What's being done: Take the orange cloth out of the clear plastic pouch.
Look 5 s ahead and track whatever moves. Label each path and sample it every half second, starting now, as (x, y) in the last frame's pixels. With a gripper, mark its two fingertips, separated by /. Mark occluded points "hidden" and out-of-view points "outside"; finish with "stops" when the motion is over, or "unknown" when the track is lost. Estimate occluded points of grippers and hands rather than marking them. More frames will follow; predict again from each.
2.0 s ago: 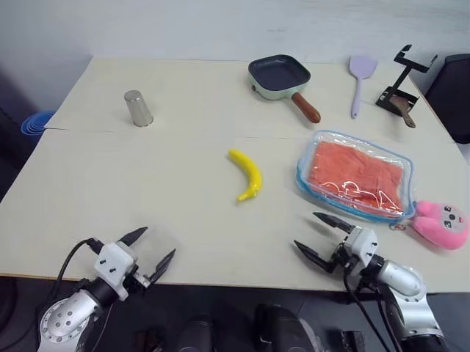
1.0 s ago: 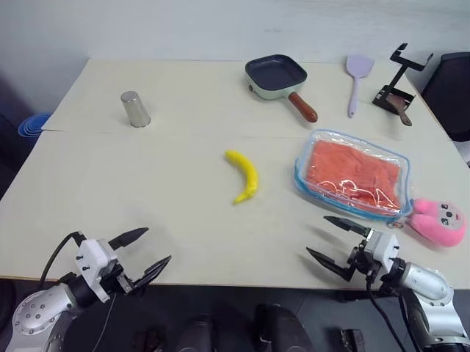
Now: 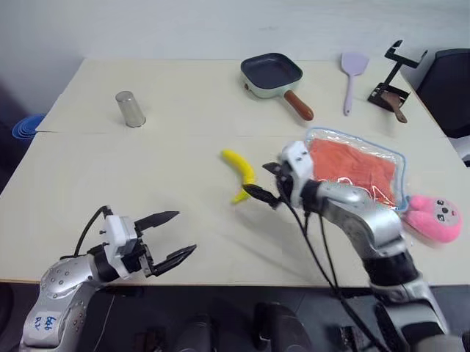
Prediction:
yellow banana: (243, 175) (261, 162) (393, 136) (457, 181) (458, 187) stops
clear plastic pouch with blue trim: (355, 176) (355, 176) (355, 176) (355, 176) (355, 176) (343, 172) (273, 179) (254, 179) (254, 180) (258, 180) (260, 179)
orange cloth: (355, 177) (355, 177) (355, 177) (355, 177) (355, 177) (343, 173) (274, 180) (254, 180) (256, 180) (259, 181) (260, 180)
pink plush bunny keychain: (439, 224) (439, 224) (439, 223) (439, 219) (440, 219) (431, 216) (384, 212) (364, 224) (352, 227) (302, 241) (274, 242)
left gripper: (180, 212)/(197, 245) (187, 210)/(206, 242) (201, 208)/(220, 241) (221, 202)/(237, 239) (214, 202)/(230, 237) (208, 200)/(224, 234) (195, 199)/(213, 232) (198, 210)/(213, 246) (211, 219)/(220, 263) (204, 209)/(216, 248) (205, 207)/(217, 243)
right gripper: (262, 166)/(242, 186) (278, 162)/(269, 172) (393, 137)/(386, 143) outside (353, 179)/(333, 207) (327, 185)/(318, 197) (261, 202)/(258, 210) (271, 190)/(266, 214) (361, 203)/(350, 226) (306, 225)/(300, 238) (283, 223)/(272, 243)

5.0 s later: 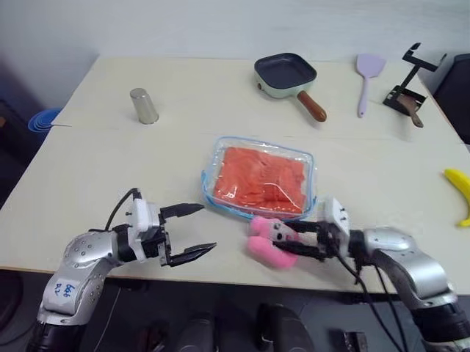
clear plastic pouch with blue trim: (260, 179) (258, 178) (254, 177) (249, 174) (255, 173) (258, 172) (260, 172) (265, 171) (269, 170) stops
orange cloth: (260, 180) (258, 180) (255, 178) (251, 175) (255, 174) (259, 173) (261, 173) (265, 172) (269, 171) stops
pink plush bunny keychain: (274, 242) (281, 239) (273, 237) (263, 234) (209, 220) (171, 201) (171, 195) (182, 194) (193, 191) (189, 195) (193, 195)
left gripper: (205, 207)/(217, 243) (249, 215)/(258, 248) (269, 221)/(277, 241) (257, 226)/(260, 233) (205, 213)/(207, 217) (162, 193)/(166, 200) (165, 185)/(171, 195) (201, 184)/(203, 190) (234, 180)/(234, 183) (234, 178)/(233, 186) (229, 174)/(227, 195)
right gripper: (283, 223)/(272, 243) (315, 202)/(314, 237) (300, 188)/(302, 214) (298, 195)/(299, 202) (304, 196)/(306, 200) (309, 198)/(309, 205) (310, 203)/(308, 219) (310, 215)/(306, 235) (308, 224)/(302, 248) (292, 221)/(282, 247) (334, 195)/(311, 230)

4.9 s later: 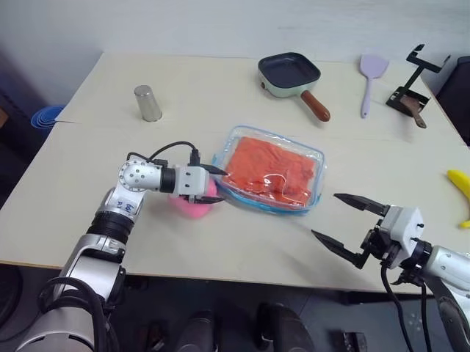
clear plastic pouch with blue trim: (269, 170) (271, 168) (271, 168) (272, 168) (272, 168) (272, 168) (273, 167) (274, 166) (275, 164) (280, 166) (286, 170)
orange cloth: (269, 171) (269, 169) (269, 169) (270, 169) (271, 169) (271, 169) (272, 168) (273, 167) (275, 166) (280, 168) (286, 171)
pink plush bunny keychain: (193, 196) (192, 192) (190, 192) (193, 193) (198, 193) (196, 195) (197, 196) (198, 196) (199, 197) (202, 195) (206, 193)
left gripper: (228, 174)/(225, 199) (233, 175)/(232, 180) (245, 159)/(245, 162) (239, 161)/(237, 176) (233, 168)/(228, 191) (235, 178)/(232, 187) (238, 180)/(236, 185) (241, 180)/(239, 184) (244, 180)/(243, 183) (250, 180)/(249, 188) (258, 182)/(255, 197)
right gripper: (333, 194)/(311, 230) (334, 199)/(311, 232) (324, 203)/(303, 238) (319, 207)/(299, 241) (317, 209)/(298, 242) (319, 210)/(299, 244) (319, 210)/(299, 243) (319, 209)/(299, 242) (319, 208)/(300, 241) (329, 212)/(307, 245) (340, 217)/(318, 249)

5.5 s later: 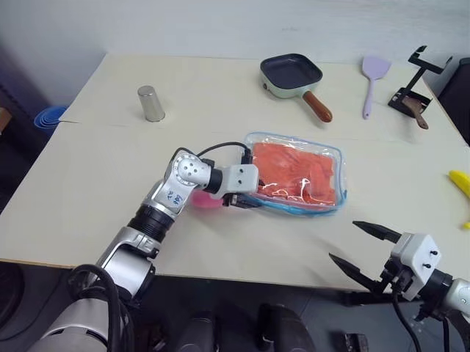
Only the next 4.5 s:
clear plastic pouch with blue trim: (292, 174) (291, 174) (292, 175) (291, 175) (287, 175) (281, 175) (283, 174) (281, 173) (273, 170) (271, 172)
orange cloth: (292, 174) (290, 175) (288, 176) (287, 177) (286, 177) (280, 177) (284, 184) (301, 210) (332, 217) (369, 203)
pink plush bunny keychain: (209, 190) (210, 192) (211, 194) (211, 195) (209, 196) (205, 197) (207, 197) (207, 197) (201, 196) (197, 195)
left gripper: (265, 184)/(262, 206) (270, 185)/(268, 200) (273, 185)/(273, 192) (275, 189)/(275, 192) (277, 192)/(277, 195) (276, 191)/(276, 193) (277, 189)/(277, 192) (272, 184)/(272, 187) (262, 184)/(262, 187) (257, 188)/(257, 191)
right gripper: (352, 221)/(328, 253) (329, 212)/(305, 240) (303, 199)/(280, 223) (295, 186)/(271, 206) (295, 180)/(273, 207) (274, 189)/(265, 201) (273, 197)/(270, 202) (296, 221)/(292, 225) (349, 235)/(345, 240) (394, 224)/(390, 229)

